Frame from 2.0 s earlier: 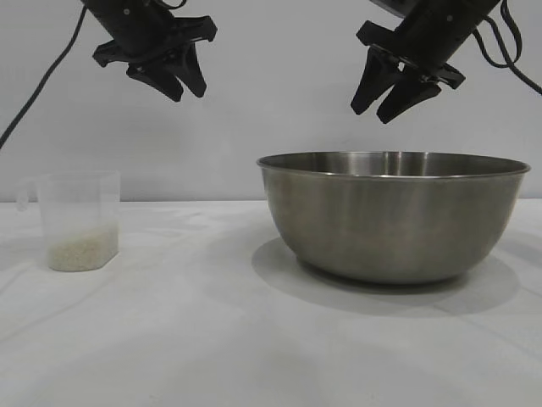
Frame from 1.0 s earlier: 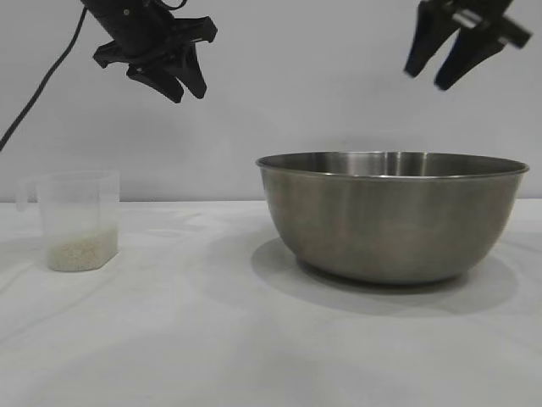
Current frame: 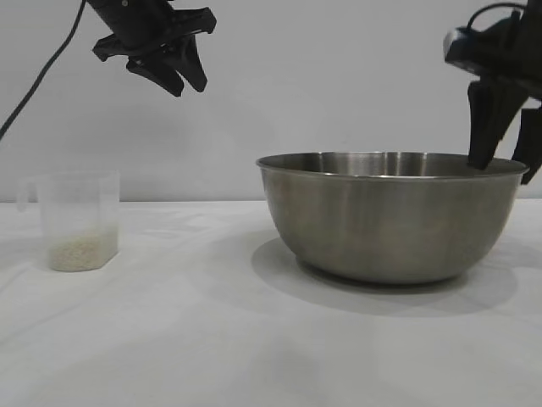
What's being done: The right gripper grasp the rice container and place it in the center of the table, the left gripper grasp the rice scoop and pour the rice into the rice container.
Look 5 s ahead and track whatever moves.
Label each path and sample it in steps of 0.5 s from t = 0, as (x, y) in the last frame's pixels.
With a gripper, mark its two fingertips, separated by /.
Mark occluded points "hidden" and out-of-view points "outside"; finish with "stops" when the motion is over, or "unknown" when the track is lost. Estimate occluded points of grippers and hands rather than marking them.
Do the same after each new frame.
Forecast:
stainless steel bowl: (392, 215) (385, 216) (324, 222) stops
left gripper: (179, 95)/(202, 91) (179, 95)/(202, 91) (179, 97)/(202, 92) (179, 96)/(202, 91) (177, 84)/(200, 79) (176, 70)/(199, 66) (177, 70)/(200, 65) (177, 70)/(200, 65) (177, 70)/(200, 65) (176, 60)/(199, 54) (105, 28)/(134, 26)
right gripper: (477, 167)/(521, 182) (477, 188)/(502, 192) (408, 192)/(444, 197) (393, 115)/(439, 133) (441, 69)/(467, 72) (479, 70)/(508, 68) outside outside outside outside outside

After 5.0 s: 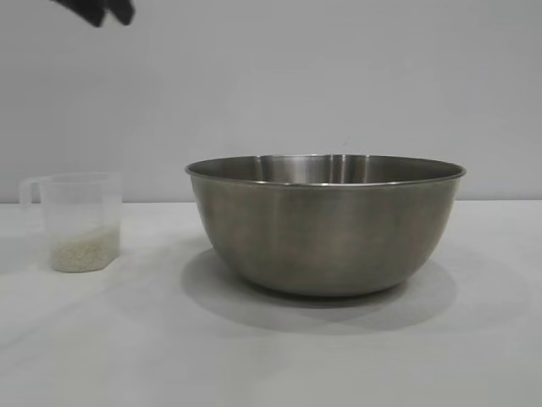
clear plastic measuring cup: (76, 220) (76, 220) (76, 220) (76, 220) (76, 220) (76, 220) (76, 220) (85, 221) (101, 219) (174, 88) (257, 72)
left gripper: (98, 25)/(128, 23) (43, 46)/(76, 48) (9, 113)/(36, 111) (2, 174)/(7, 175) (17, 174)/(19, 214) (22, 190)/(18, 218) (30, 203)/(22, 229) (66, 192)/(50, 209) (94, 183)/(69, 195) (163, 53)/(147, 75) (267, 17)/(252, 31)

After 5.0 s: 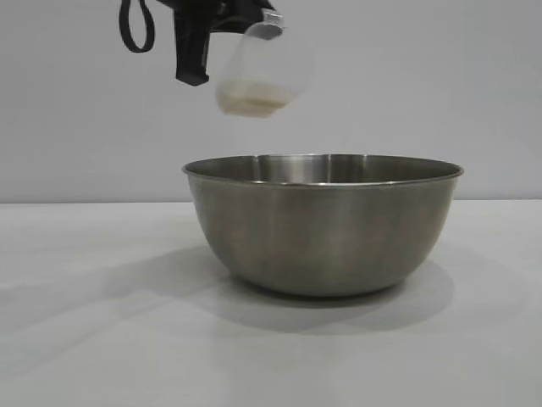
clear plastic measuring cup: (263, 70) (290, 66) (317, 48) (296, 48) (204, 58) (125, 114) (115, 174) (112, 215) (117, 222) stops
left gripper: (275, 14)/(261, 28) (330, 16)/(324, 28) (366, 0)/(359, 6) (329, 3)/(321, 10) (199, 15)/(180, 45) (112, 76)/(94, 103) (102, 137)/(84, 158) (95, 173)/(78, 193) (69, 162)/(72, 188) (26, 99)/(35, 137) outside

